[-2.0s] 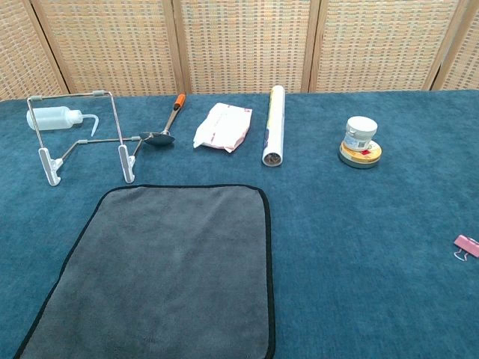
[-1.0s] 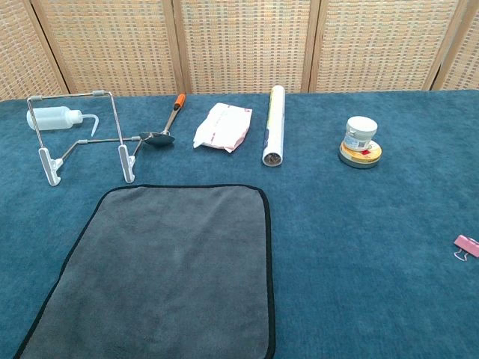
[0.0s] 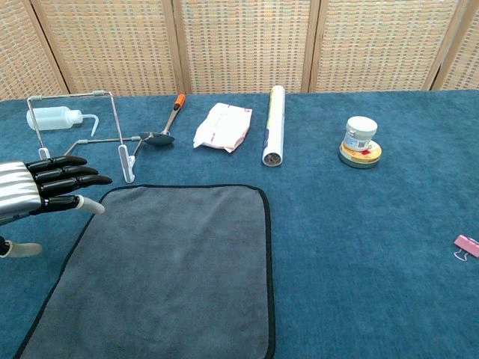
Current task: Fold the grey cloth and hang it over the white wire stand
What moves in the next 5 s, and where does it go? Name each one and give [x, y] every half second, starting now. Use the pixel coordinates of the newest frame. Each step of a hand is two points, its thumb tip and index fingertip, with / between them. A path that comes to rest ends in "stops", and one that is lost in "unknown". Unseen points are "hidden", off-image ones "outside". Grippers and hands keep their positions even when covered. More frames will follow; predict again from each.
grey and blue cloth: [162, 274] [162, 274] [162, 274] [162, 274] [162, 274] [162, 274] [171, 274] [189, 274] [206, 274] [215, 272] [218, 271]
five-fingered robot hand: [40, 249]/[103, 211] [58, 252]/[113, 222] [72, 254]/[118, 231] [80, 253]/[112, 238] [84, 251]/[101, 243] [85, 249]/[86, 244] [108, 238]/[111, 235] [150, 222]/[153, 220] [203, 226]/[208, 223] [240, 236]/[269, 217] [246, 238]/[327, 184]

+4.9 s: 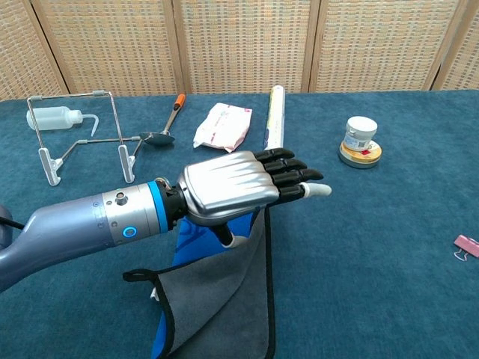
five-fingered robot hand: [250, 242]/[330, 191] [231, 221]/[314, 156] [133, 261]/[196, 223] [118, 286]/[176, 254] [138, 289]/[184, 263] [153, 281]/[183, 266] [160, 276]/[175, 267] [175, 272]/[184, 268] [215, 280]/[223, 279] [258, 305]/[265, 305] [276, 310]/[299, 296]

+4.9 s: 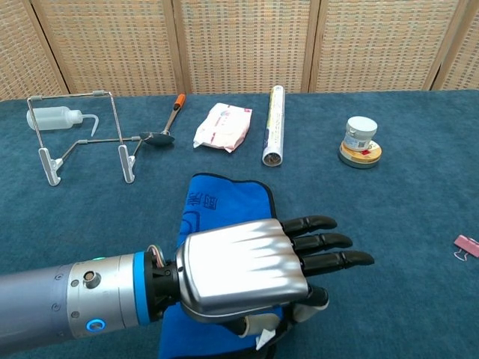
grey and blue cloth: [226, 274] [228, 274] [228, 274] [228, 274] [228, 274] [228, 275] [228, 276] [228, 276] [228, 276] [228, 268] [222, 240]
five-fingered robot hand: [280, 322]/[294, 318] [260, 266]/[321, 207] [225, 202]/[279, 143] [201, 180]/[229, 143] [200, 190]/[221, 160] [200, 197]/[218, 175] [199, 200]/[212, 182] [197, 202]/[204, 186] [195, 204]/[197, 189] [198, 188]/[200, 175] [195, 156]/[198, 144]

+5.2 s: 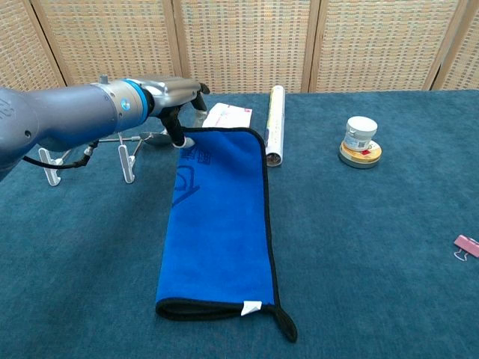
grey and blue cloth: [219, 227] [204, 138] [175, 71] [138, 62] [91, 51] [72, 61] [64, 68] [64, 90] [66, 107] [69, 121] [80, 129]
five-fingered robot hand: [193, 142]/[196, 130] [178, 61]/[182, 49] outside outside outside outside outside outside [0, 71]/[0, 60] [0, 97]/[36, 51] outside

